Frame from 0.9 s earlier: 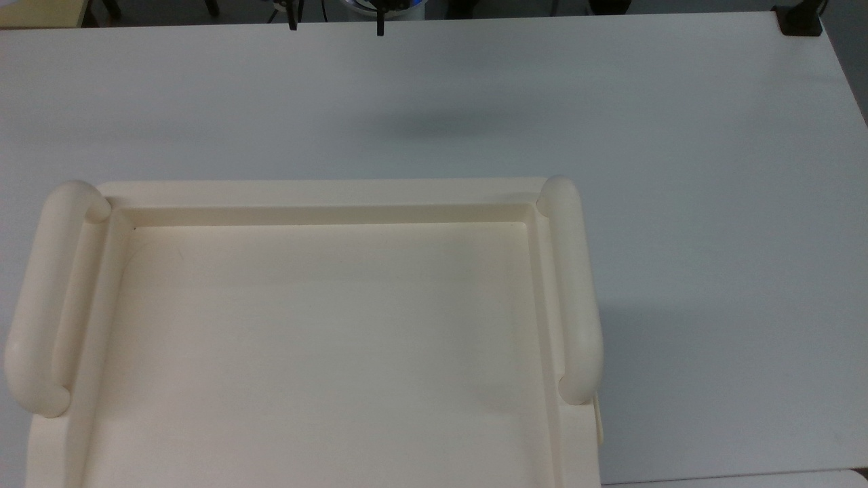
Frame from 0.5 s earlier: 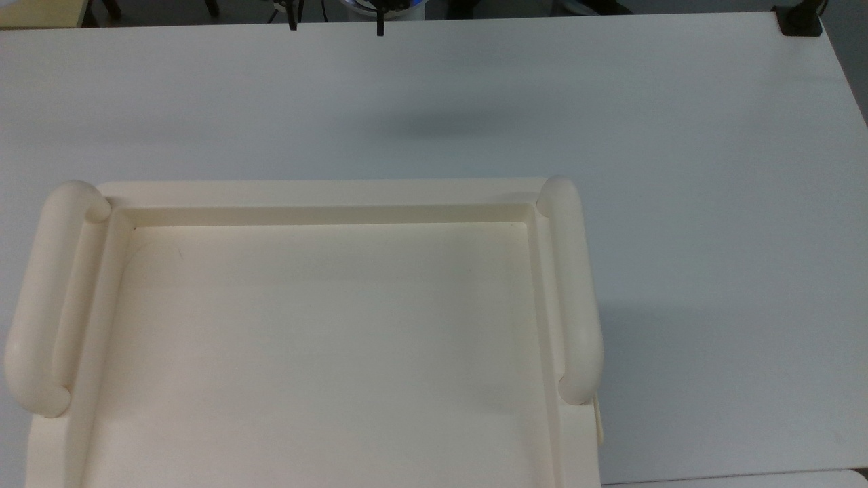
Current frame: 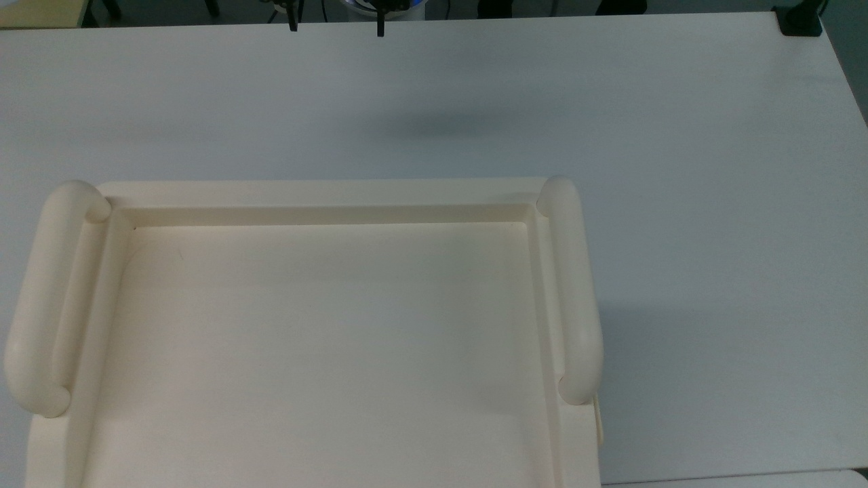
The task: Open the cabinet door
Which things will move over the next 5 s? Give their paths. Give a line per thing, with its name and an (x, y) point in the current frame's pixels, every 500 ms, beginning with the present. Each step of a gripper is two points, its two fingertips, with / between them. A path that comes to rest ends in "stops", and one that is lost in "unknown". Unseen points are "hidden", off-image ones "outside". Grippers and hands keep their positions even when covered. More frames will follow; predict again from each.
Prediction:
gripper: (302, 28)/(381, 33) (332, 86)/(412, 85) (372, 156)/(461, 155) (414, 191)/(507, 186) (432, 224)/(505, 220) (451, 233)/(489, 231) (455, 236)/(486, 235) (451, 238)/(482, 238) (465, 237)/(479, 238) (462, 216)/(475, 216) (401, 130)/(444, 135)

